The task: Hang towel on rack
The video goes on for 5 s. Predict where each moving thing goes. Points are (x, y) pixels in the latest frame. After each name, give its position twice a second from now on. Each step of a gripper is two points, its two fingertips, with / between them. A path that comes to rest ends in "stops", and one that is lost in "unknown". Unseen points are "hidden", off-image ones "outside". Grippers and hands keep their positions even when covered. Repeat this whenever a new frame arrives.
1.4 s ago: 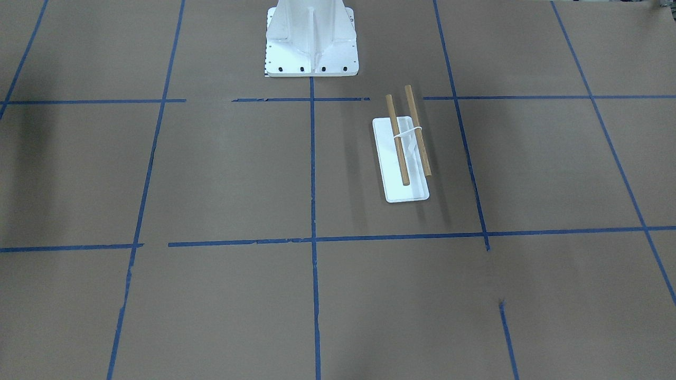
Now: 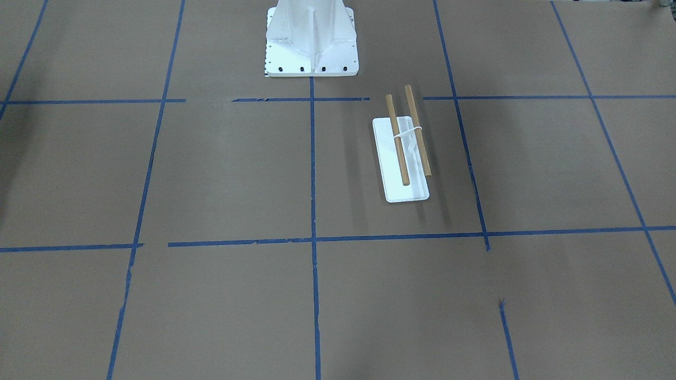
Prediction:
purple towel: hidden hidden hidden hidden hidden (78, 157) (132, 147) (207, 133) (270, 121) (287, 118) (291, 117)
robot's left gripper: outside outside outside outside outside outside (647, 141)/(607, 131) (516, 126)/(481, 122) (420, 109)/(388, 113) (367, 102)/(334, 111) (333, 91)/(298, 98)
robot's right gripper: outside outside outside outside outside outside (125, 102)/(124, 102) (203, 82)/(202, 83) (257, 76)/(256, 77) (285, 72)/(284, 73) (291, 71)/(289, 72)

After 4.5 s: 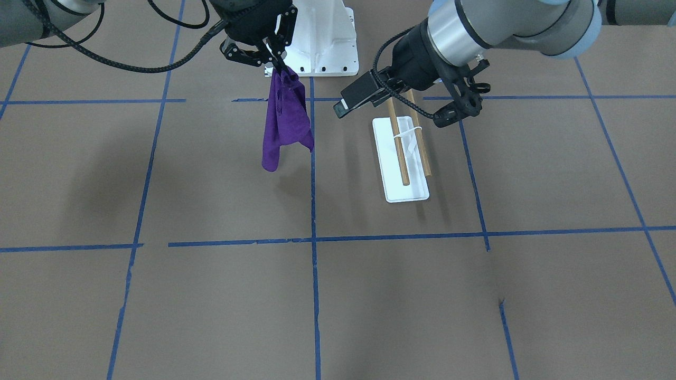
purple towel: (286, 118) (291, 117) (296, 116) (297, 115) (295, 116) (293, 116) (318, 127) (344, 139) (377, 146) (408, 147) (420, 143)
robot's left gripper: (371, 103)/(338, 112) (335, 91)/(300, 99) (319, 82)/(285, 88) (314, 81)/(283, 85) (295, 83)/(295, 83) (295, 82)/(294, 82) (297, 82)/(296, 82) (339, 95)/(338, 95) (419, 125)/(418, 125) (478, 126)/(478, 126) (496, 127)/(496, 127)
robot's right gripper: (284, 72)/(282, 73) (290, 72)/(289, 73) (292, 69)/(291, 70) (292, 67)/(291, 68) (293, 67)/(291, 68) (293, 67)/(288, 71) (289, 50)/(252, 76) (220, 55)/(173, 80) (168, 83)/(118, 100) (148, 99)/(95, 112) (144, 104)/(92, 117)

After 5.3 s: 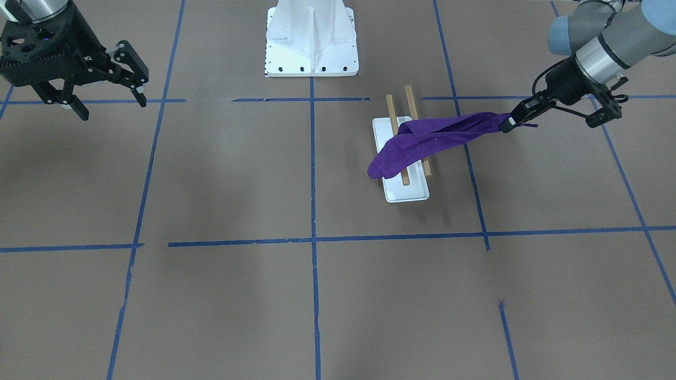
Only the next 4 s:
purple towel: (427, 140) (413, 147) (405, 152) stops
robot's left gripper: (503, 129)/(502, 129) (523, 136)/(507, 141) (571, 137)/(546, 135) (660, 144)/(624, 135) outside outside outside outside outside
robot's right gripper: (143, 105)/(90, 117) (113, 117)/(59, 126) outside outside outside outside outside outside outside

